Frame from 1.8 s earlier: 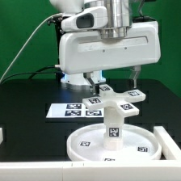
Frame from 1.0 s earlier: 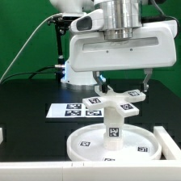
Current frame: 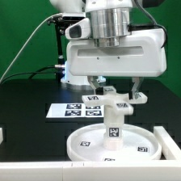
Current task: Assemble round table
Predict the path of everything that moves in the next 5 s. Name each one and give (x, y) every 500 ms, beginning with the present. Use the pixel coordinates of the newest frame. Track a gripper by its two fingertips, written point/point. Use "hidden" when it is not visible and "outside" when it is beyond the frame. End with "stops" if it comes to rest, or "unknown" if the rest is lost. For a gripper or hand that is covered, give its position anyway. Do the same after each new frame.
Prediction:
white cross-shaped table base: (115, 100) (115, 100) (113, 100) (112, 100) (111, 100) (110, 100) (114, 101) stops
white round tabletop: (114, 145) (114, 145) (112, 145) (112, 145) (111, 145) (109, 145) (113, 145) stops
white cylindrical table leg: (114, 128) (114, 128) (112, 128) (112, 128) (111, 128) (109, 128) (113, 128) stops
gripper: (102, 97)/(131, 98) (104, 99)/(134, 100) (102, 100)/(130, 101) (100, 100)/(129, 101) (96, 102)/(123, 103) (97, 102)/(124, 104) (104, 102)/(123, 104) (113, 101)/(118, 105) (116, 101)/(113, 104) (114, 91)/(123, 92) (108, 90)/(135, 89)

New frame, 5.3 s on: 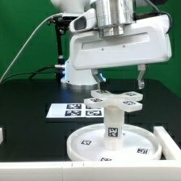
gripper: (106, 90)/(136, 88) (96, 94)/(129, 92) (95, 93)/(127, 93) (103, 93)/(135, 93) (104, 97)/(136, 97) (101, 97)/(133, 97) (101, 100)/(134, 100) (104, 101)/(127, 102) (106, 101)/(126, 103) (109, 100)/(120, 105) (112, 100)/(117, 105)

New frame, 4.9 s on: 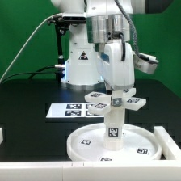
gripper: (112, 100)/(117, 105) (109, 94)/(122, 100) (104, 88)/(133, 89) (100, 89)/(133, 87) (96, 92)/(127, 88) (99, 97)/(130, 94) (99, 102)/(131, 100) (103, 103)/(125, 102) (105, 102)/(126, 103) (109, 101)/(124, 105) (112, 101)/(119, 107)

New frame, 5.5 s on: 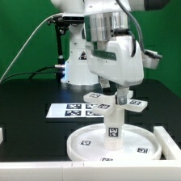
gripper: (108, 97)/(120, 103) (107, 91)/(134, 94) (104, 93)/(136, 93) (100, 97)/(130, 93) (97, 99)/(127, 96) (98, 102)/(129, 100) (103, 103)/(124, 101) (103, 102)/(124, 101) (107, 100)/(125, 104) (109, 100)/(122, 105) (109, 100)/(121, 105)

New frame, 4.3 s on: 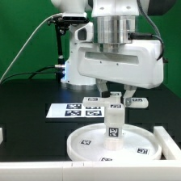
gripper: (107, 100)/(124, 104) (111, 100)/(119, 105) (104, 90)/(127, 93) (102, 87)/(133, 87) (99, 89)/(130, 86) (102, 90)/(129, 87) (98, 93)/(127, 90) (100, 94)/(128, 91) (99, 101)/(128, 97) (100, 107)/(128, 103) (103, 106)/(124, 105)

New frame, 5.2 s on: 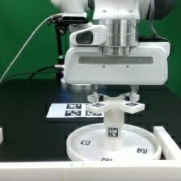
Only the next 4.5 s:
gripper: (103, 105)/(125, 105) (106, 103)/(124, 107) (110, 102)/(120, 108) (113, 102)/(118, 108) (110, 94)/(127, 99) (106, 92)/(136, 93) (102, 96)/(134, 94) (95, 98)/(124, 93) (100, 100)/(131, 97) (99, 105)/(130, 102)

